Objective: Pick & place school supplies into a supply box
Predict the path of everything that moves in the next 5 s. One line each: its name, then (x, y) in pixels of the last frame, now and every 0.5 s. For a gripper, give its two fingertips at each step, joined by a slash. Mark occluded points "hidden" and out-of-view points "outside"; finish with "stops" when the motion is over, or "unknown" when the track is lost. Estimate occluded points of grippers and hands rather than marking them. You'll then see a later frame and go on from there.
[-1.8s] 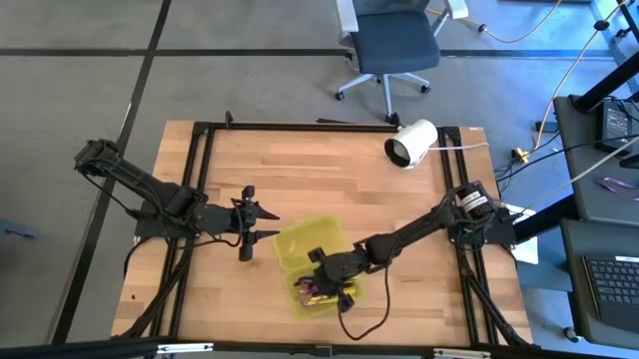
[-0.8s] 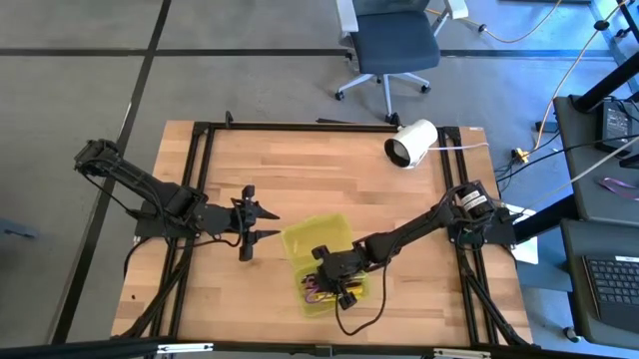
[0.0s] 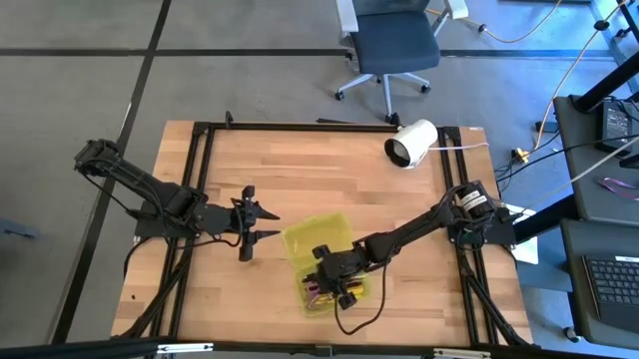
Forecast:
robot's left gripper: (280, 220)/(280, 231) (276, 237)/(276, 247) (279, 262)/(280, 271) (280, 263)/(280, 273) (275, 250)/(282, 265) (282, 256)/(288, 271) (285, 244)/(289, 259) (288, 230)/(290, 246) (293, 223)/(294, 239) (293, 216)/(294, 232) (296, 216)/(296, 232)
robot's right gripper: (318, 293)/(313, 283) (325, 285)/(319, 270) (352, 255)/(349, 241) (366, 241)/(367, 228) (372, 227)/(375, 211) (370, 233)/(368, 217) (369, 226)/(367, 211) (362, 229)/(362, 215) (357, 230)/(355, 215) (356, 228)/(353, 213) (351, 226)/(349, 211)

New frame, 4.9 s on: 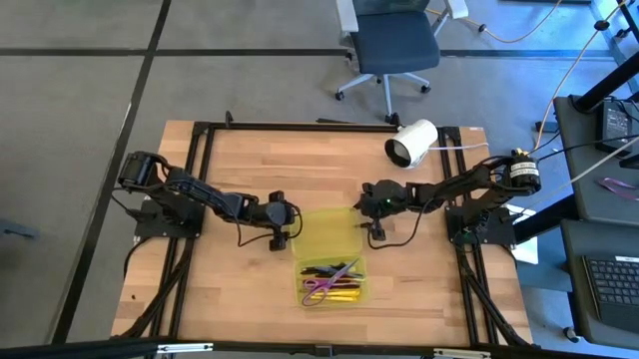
yellow translucent supply box: (329, 258) (329, 261) (329, 266) (329, 272) (330, 276) (331, 279) stops
robot's left gripper: (295, 216)/(296, 232) (297, 208)/(299, 225) (299, 205)/(301, 222) (302, 217)/(302, 235) (305, 229)/(303, 247) (304, 251)/(300, 269) (299, 264)/(297, 282) (314, 272)/(312, 291) (316, 285)/(314, 304) (312, 278)/(311, 297) (314, 278)/(313, 297)
robot's right gripper: (352, 227)/(350, 211) (350, 226)/(348, 210) (355, 229)/(350, 213) (357, 237)/(351, 221) (356, 242)/(349, 226) (357, 247)/(350, 231) (358, 250)/(351, 234) (361, 268)/(353, 251) (349, 286)/(344, 268) (337, 294)/(336, 276) (338, 292)/(337, 273)

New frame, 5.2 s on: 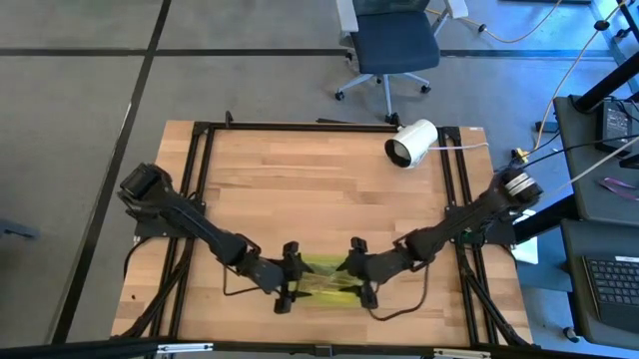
robot's left gripper: (314, 275)/(312, 295) (317, 254)/(313, 274) (295, 194)/(293, 211) (270, 168)/(273, 182) (257, 172)/(259, 186) (251, 172)/(254, 186) stops
robot's right gripper: (339, 290)/(337, 271) (364, 288)/(355, 269) (388, 244)/(381, 227) (400, 230)/(393, 215) (404, 221)/(398, 205) (410, 218)/(404, 202) (406, 215)/(402, 198) (401, 210)/(400, 194) stops

